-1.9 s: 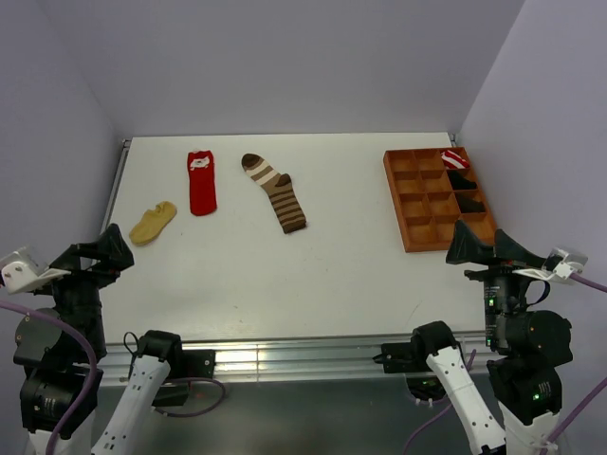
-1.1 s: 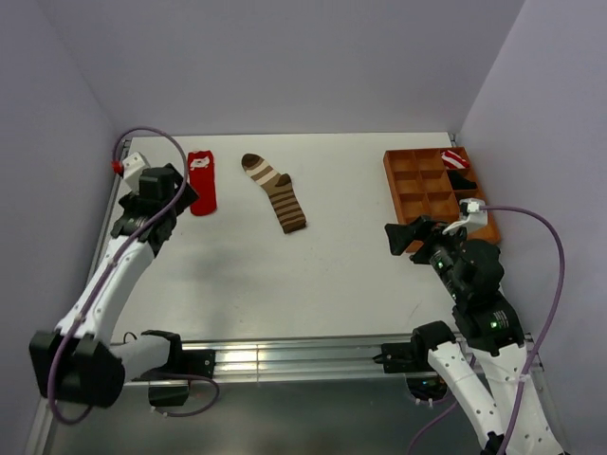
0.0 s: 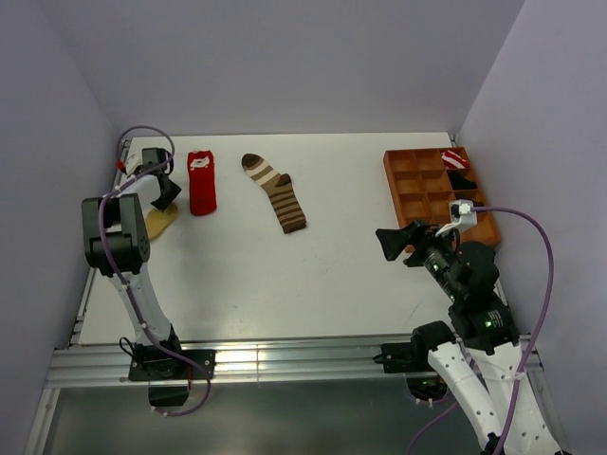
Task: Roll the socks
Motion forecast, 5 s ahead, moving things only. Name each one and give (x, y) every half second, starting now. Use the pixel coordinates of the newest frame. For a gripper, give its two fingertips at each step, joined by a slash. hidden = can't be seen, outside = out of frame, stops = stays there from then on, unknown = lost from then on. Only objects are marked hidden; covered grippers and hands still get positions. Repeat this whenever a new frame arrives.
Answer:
yellow sock: (156, 223) (198, 265) (267, 264) hidden hidden (284, 261) (284, 261) (280, 261) (275, 263) stops
robot's left gripper: (166, 207)/(174, 198) (215, 250)/(225, 242) (293, 248)/(312, 244) (296, 253)/(314, 255) (296, 256)/(311, 260) (294, 259)/(307, 263) (300, 262)/(300, 262) (294, 257)/(294, 257) (294, 259)/(294, 259) (290, 269)/(290, 269) (290, 267)/(290, 267)
robot's right gripper: (378, 229)/(403, 230) (381, 230)/(406, 231) (380, 234)/(404, 234) (382, 234)/(407, 235) (383, 236)/(408, 237) (383, 236)/(408, 237) (380, 238)/(405, 239) (362, 238)/(384, 241) (334, 246)/(350, 250) (310, 261)/(322, 266) (295, 268)/(304, 273)

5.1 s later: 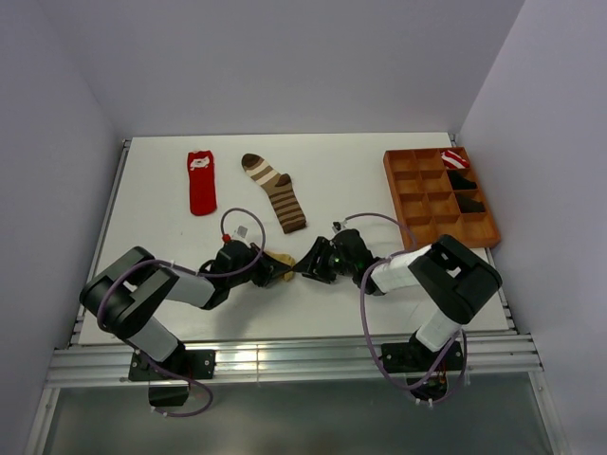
robot's left gripper: (290, 268)/(290, 268) (290, 270)/(290, 270) (292, 272)/(292, 272) (285, 265)/(293, 259) (287, 267)/(299, 270) (293, 272)/(304, 277) (297, 275)/(308, 280) (295, 273)/(305, 277) (297, 277)/(297, 277) (298, 272)/(298, 272) (292, 272)/(292, 272)
robot's right gripper: (293, 268)/(303, 273) (290, 265)/(297, 269) (289, 266)/(292, 268) (297, 266)/(297, 266) (299, 267)/(299, 267) (299, 269)/(299, 269) (297, 272)/(297, 272) (297, 271)/(297, 271) (296, 268)/(298, 269) (301, 242)/(314, 248) (310, 259)/(321, 266)

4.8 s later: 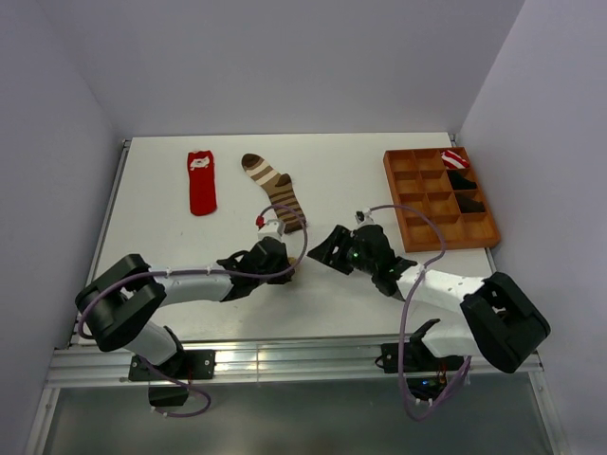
yellow sock: (277, 268) (276, 269) (273, 270) (271, 272) (271, 273) hidden hidden (275, 272) (273, 274) (268, 277) (264, 278)
robot's left gripper: (293, 270)/(293, 270) (286, 271)/(286, 271) (285, 273)/(285, 273) (284, 274)/(284, 274) (283, 277)/(285, 274) (277, 258)/(291, 255) (282, 276)/(298, 280) (290, 272)/(301, 276) (294, 278)/(294, 278) (279, 281)/(279, 281) (267, 279)/(267, 279)
robot's right gripper: (309, 252)/(322, 259) (303, 266)/(313, 273) (288, 263)/(298, 269) (283, 264)/(291, 269) (288, 269)/(288, 269) (291, 266)/(291, 266) (296, 268)/(296, 268) (296, 269)/(296, 269) (295, 268)/(295, 268) (283, 248)/(298, 253) (284, 257)/(300, 262)

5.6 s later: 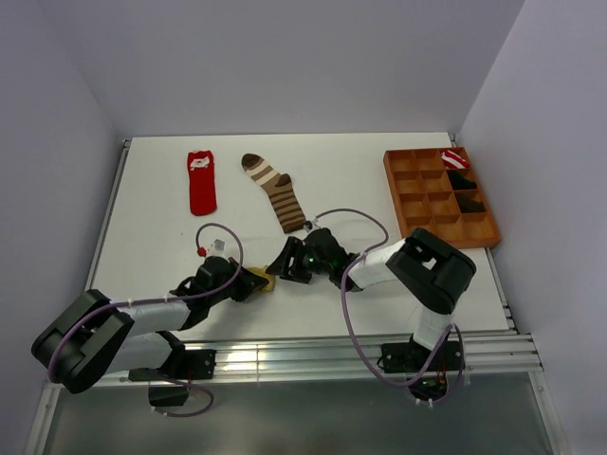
yellow sock: (260, 279) (260, 279) (270, 277) (278, 276) (281, 274) (283, 274) (278, 277) (278, 275) (280, 273) stops
robot's left gripper: (266, 281)/(266, 281) (266, 281)/(266, 281) (264, 278)/(273, 271) (282, 274)/(295, 274) (284, 275)/(298, 277) (286, 273)/(298, 275) (293, 277)/(305, 279) (287, 281)/(298, 282) (291, 278)/(291, 278) (285, 278)/(285, 278) (286, 274)/(286, 274)
robot's right gripper: (267, 270)/(280, 275) (265, 274)/(269, 275) (276, 271)/(276, 271) (291, 267)/(291, 267) (297, 269)/(297, 269) (300, 269)/(300, 269) (291, 272)/(291, 272) (291, 272)/(291, 272) (294, 271)/(294, 271) (295, 263)/(304, 267) (294, 262)/(308, 267)

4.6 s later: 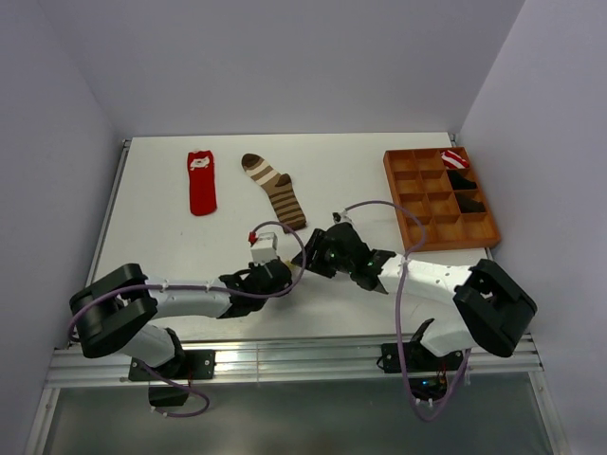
robot's left gripper: (283, 278)/(283, 278) (286, 273)/(286, 273) (284, 273)/(284, 273) (286, 275)/(286, 275) (274, 267)/(286, 262) (278, 273)/(295, 276) (284, 272)/(299, 277) (285, 273)/(295, 275) (290, 275)/(290, 275) (284, 275)/(284, 275) (275, 268)/(275, 268)
robot's right gripper: (294, 260)/(306, 265) (293, 263)/(307, 268) (286, 266)/(297, 271) (288, 267)/(289, 268) (289, 262)/(289, 262) (292, 267)/(292, 267) (291, 270)/(291, 270) (291, 271)/(291, 271) (290, 269)/(291, 269) (292, 243)/(305, 250) (287, 256)/(300, 263)

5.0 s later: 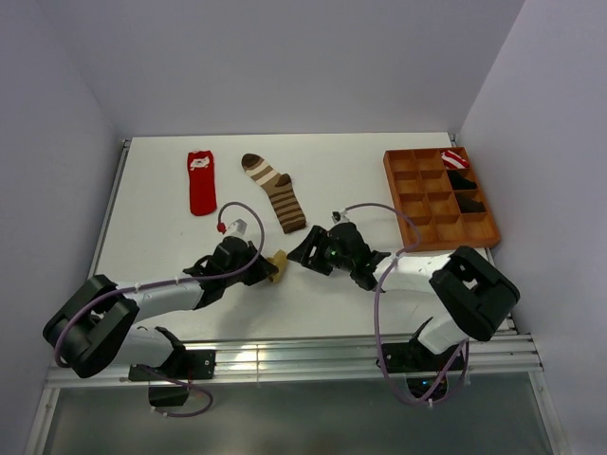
yellow sock: (276, 266) (278, 268) (280, 268) (283, 268) hidden hidden (283, 274) (280, 270) (276, 271) (272, 277) (271, 279)
robot's left gripper: (276, 269)/(276, 269) (279, 271)/(279, 271) (282, 272)/(282, 272) (267, 273)/(283, 268) (273, 273)/(289, 277) (285, 274)/(301, 280) (291, 279)/(291, 279) (283, 277)/(283, 277) (276, 276)/(276, 276) (271, 282)/(271, 282) (273, 283)/(273, 283)
robot's right gripper: (288, 255)/(302, 262) (281, 262)/(294, 269) (285, 265)/(285, 265) (287, 265)/(287, 265) (291, 268)/(291, 268) (292, 271)/(292, 271) (291, 270)/(291, 270) (285, 254)/(298, 259) (289, 251)/(304, 258) (272, 271)/(288, 277) (267, 277)/(275, 279)

